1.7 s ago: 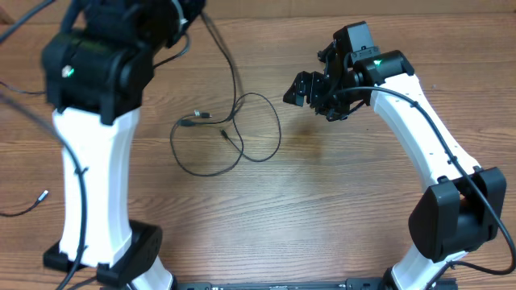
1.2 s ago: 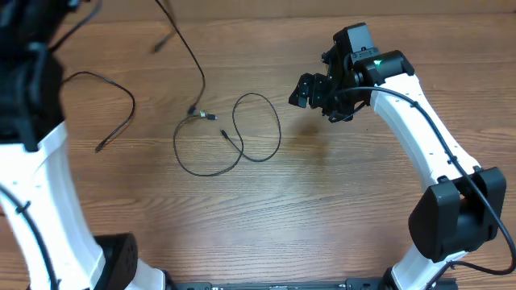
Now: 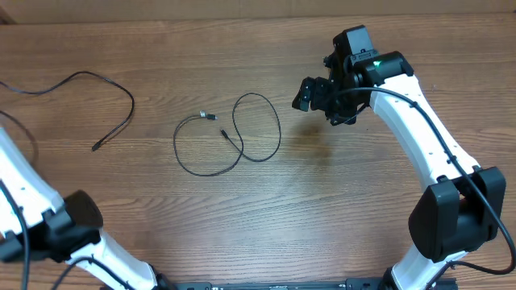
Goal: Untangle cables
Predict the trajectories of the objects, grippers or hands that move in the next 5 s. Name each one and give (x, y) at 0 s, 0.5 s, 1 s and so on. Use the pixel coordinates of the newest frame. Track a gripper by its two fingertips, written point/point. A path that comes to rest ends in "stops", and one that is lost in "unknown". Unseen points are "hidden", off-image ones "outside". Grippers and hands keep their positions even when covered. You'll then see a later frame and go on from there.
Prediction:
plain black cable: (20, 149) (32, 159) (36, 163) stops
black cable with white tag: (229, 137) (229, 137) (229, 137) (229, 137) (229, 137) (228, 138) (214, 113) (157, 91) (110, 92) (119, 97) (127, 98)
robot's left gripper: outside outside (142, 89)/(180, 74) (211, 135)/(245, 128) (228, 152)/(249, 149) (234, 151)/(243, 151) (224, 94)/(225, 94) outside outside outside/(6, 24) (99, 80)/(136, 56)
robot's right gripper: (296, 107)/(326, 116) (296, 114)/(326, 123) (298, 113)/(329, 122) (300, 112)/(332, 120) stops

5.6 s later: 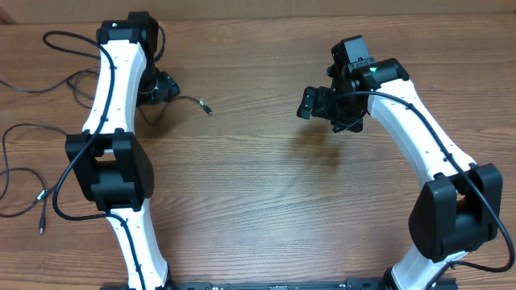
black cable with white tag: (127, 98) (127, 97) (74, 80) (48, 96) (51, 115) stops
robot's left gripper: (132, 122)/(166, 103) (146, 112)/(146, 111) (47, 44)/(47, 44) (23, 82)/(41, 56) (29, 69)/(57, 36) (86, 58)/(137, 36) (125, 56)/(176, 43) stops
robot's right gripper: (300, 114)/(335, 124) (301, 117)/(336, 126) (301, 117)/(336, 127) (300, 115)/(335, 124) (302, 119)/(337, 129) (327, 95)/(371, 99) (378, 110)/(432, 113) (370, 104)/(423, 108) (372, 85)/(421, 86) (379, 135)/(419, 134) (372, 154)/(410, 153)

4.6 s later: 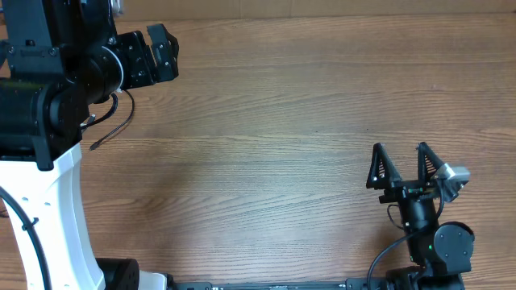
robot's left gripper: (123, 56)/(175, 43) (123, 56)/(175, 43) (123, 56)/(175, 43) (123, 56)/(175, 43) (113, 54)/(169, 49) (138, 109)/(189, 121) (155, 156)/(200, 167) (158, 166)/(200, 176) stops
robot's right gripper: (377, 145)/(416, 144) (371, 156)/(408, 156) (364, 161)/(401, 161) stops

